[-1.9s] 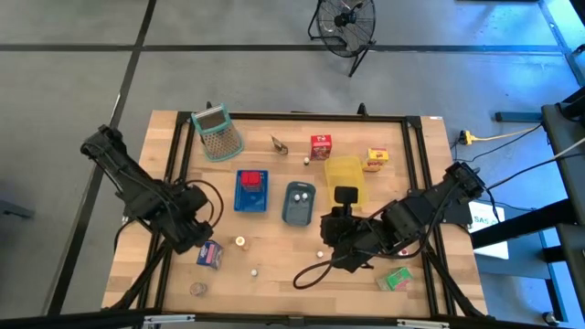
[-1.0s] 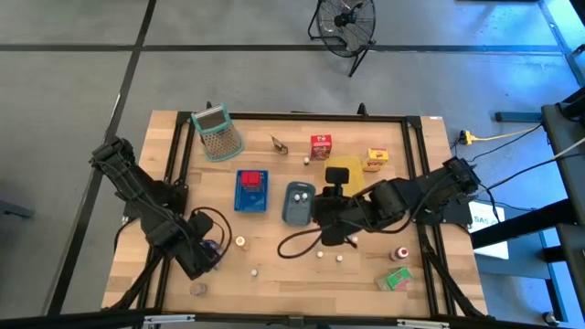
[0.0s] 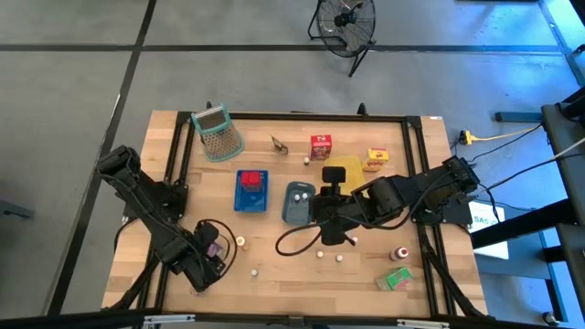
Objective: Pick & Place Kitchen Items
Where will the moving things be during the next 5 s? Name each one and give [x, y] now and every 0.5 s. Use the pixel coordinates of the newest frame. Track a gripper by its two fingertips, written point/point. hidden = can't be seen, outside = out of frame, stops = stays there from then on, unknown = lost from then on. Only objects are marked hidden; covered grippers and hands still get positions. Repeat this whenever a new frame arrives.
blue and purple carton: [210, 255] [210, 255] [210, 255] [210, 255] [210, 255] [211, 255] [210, 253] [207, 245] [205, 233] [207, 216] [227, 190]
robot's left gripper: [193, 246]/[211, 261] [194, 245]/[213, 259] [195, 244]/[214, 259] [197, 247]/[214, 263] [199, 248]/[214, 262] [202, 248]/[213, 259] [203, 249]/[210, 257] [197, 247]/[202, 254] [190, 230]/[195, 237] [192, 213]/[196, 220] [215, 182]/[217, 192]
robot's right gripper: [313, 205]/[313, 198] [313, 205]/[313, 197] [313, 205]/[313, 198] [313, 205]/[313, 198] [313, 205]/[313, 198] [313, 205]/[313, 198] [312, 205]/[312, 198] [295, 213]/[294, 205] [271, 233]/[269, 226] [266, 222]/[265, 206] [263, 213]/[264, 193]

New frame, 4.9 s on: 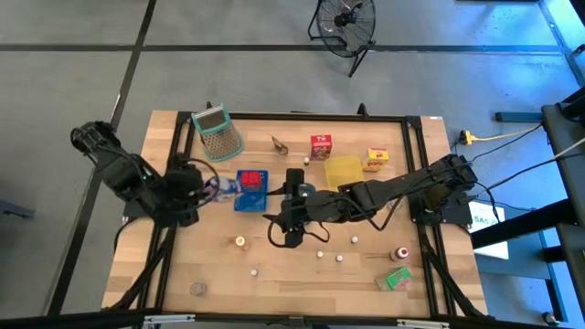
blue and purple carton: [222, 189] [246, 193] [258, 196] [262, 197] stops
robot's left gripper: [208, 185]/[210, 194] [238, 188]/[238, 197] [251, 191]/[251, 201] [255, 193]/[255, 202] [256, 193]/[256, 203] [258, 195]/[258, 205] [258, 196]/[258, 206] [258, 194]/[257, 204] [258, 194]/[257, 204] [258, 193]/[258, 205] [257, 189]/[256, 205]

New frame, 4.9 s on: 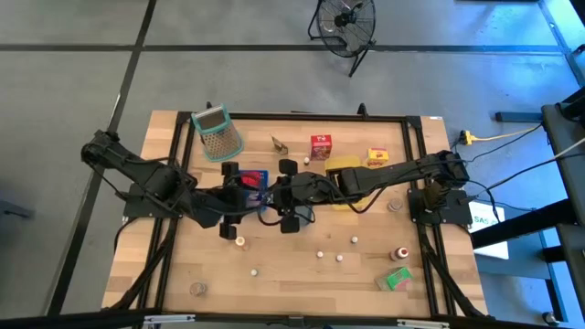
blue and purple carton: [261, 195] [278, 189] [296, 181] [315, 173] [334, 165] [369, 156] [388, 152] [350, 164] [345, 164] [340, 164] [337, 164]
robot's left gripper: [259, 191]/[258, 207] [243, 184]/[244, 201] [242, 185]/[242, 202] [243, 181]/[244, 197] [245, 174]/[247, 190] [246, 168]/[248, 184] [243, 174]/[245, 190] [243, 174]/[245, 190] [242, 174]/[244, 190] [242, 175]/[244, 190] [248, 181]/[250, 197]
robot's right gripper: [263, 203]/[263, 192] [279, 195]/[280, 184] [315, 178]/[317, 168] [332, 175]/[333, 165] [338, 170]/[339, 159] [379, 158]/[383, 147] [384, 164]/[388, 155] [340, 165]/[345, 157] [330, 170]/[335, 163] [333, 165]/[340, 159] [332, 165]/[339, 160]

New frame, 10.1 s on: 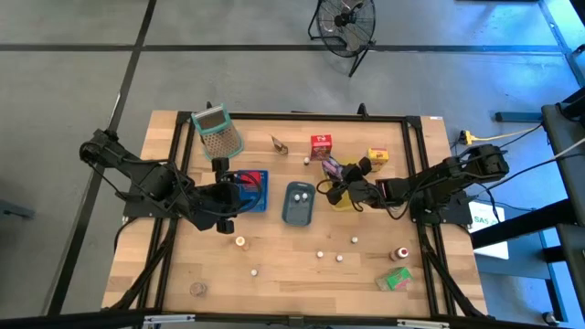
robot's right gripper: [328, 172]/[336, 165] [327, 173]/[337, 164] [328, 172]/[339, 162] [326, 171]/[337, 160] [322, 163]/[333, 152] [316, 165]/[327, 152] [311, 172]/[322, 158] [330, 197]/[342, 181] [343, 196]/[353, 180] [370, 202]/[377, 188] [376, 200]/[385, 188]

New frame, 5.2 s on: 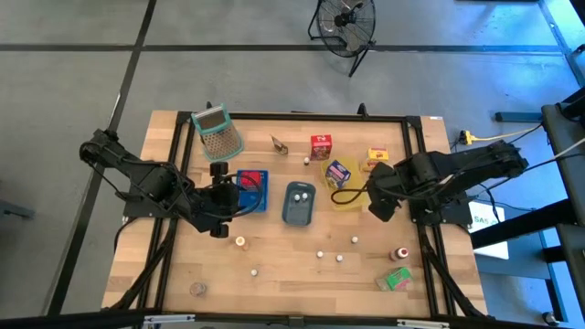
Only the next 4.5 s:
robot's right gripper: [381, 201]/[390, 189] [393, 200]/[403, 189] [394, 203]/[404, 194] [398, 207]/[409, 198] [399, 208]/[409, 198] [387, 210]/[397, 201] [391, 209]/[401, 200] [391, 209]/[400, 200] [385, 210]/[395, 201] [393, 210]/[403, 202]

